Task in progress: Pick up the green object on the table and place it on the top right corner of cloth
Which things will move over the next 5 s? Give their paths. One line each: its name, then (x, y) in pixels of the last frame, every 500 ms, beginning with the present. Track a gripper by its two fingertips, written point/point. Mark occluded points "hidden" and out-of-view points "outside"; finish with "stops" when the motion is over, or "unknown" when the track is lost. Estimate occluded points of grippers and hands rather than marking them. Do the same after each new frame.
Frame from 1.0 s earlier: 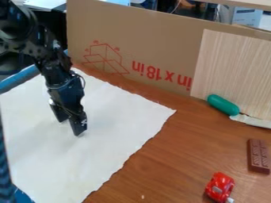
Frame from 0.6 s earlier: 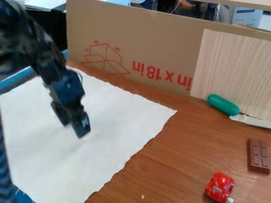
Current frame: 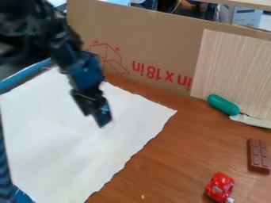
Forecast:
green toy cucumber: (223, 105) (223, 105) (223, 105) (223, 105) (223, 105) (223, 105) (223, 105) (223, 105) (223, 104) (218, 102) (199, 98)
black robot gripper: (88, 114)/(104, 125) (141, 144)/(159, 162) (177, 141)/(202, 155) (194, 143)/(222, 155) (211, 145)/(243, 155) (228, 147)/(264, 155) (227, 131)/(261, 134) (222, 110)/(254, 108) (220, 109)/(246, 107) (213, 111)/(232, 111) (193, 109)/(209, 107)

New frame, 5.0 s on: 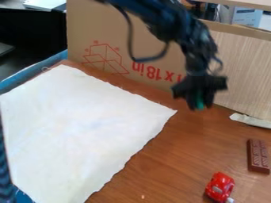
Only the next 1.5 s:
green toy cucumber: (199, 98) (156, 83) (139, 103) (139, 107)
black robot gripper: (193, 109)/(209, 107) (155, 96)/(169, 91) (137, 116)/(150, 111) (137, 121)/(151, 116)

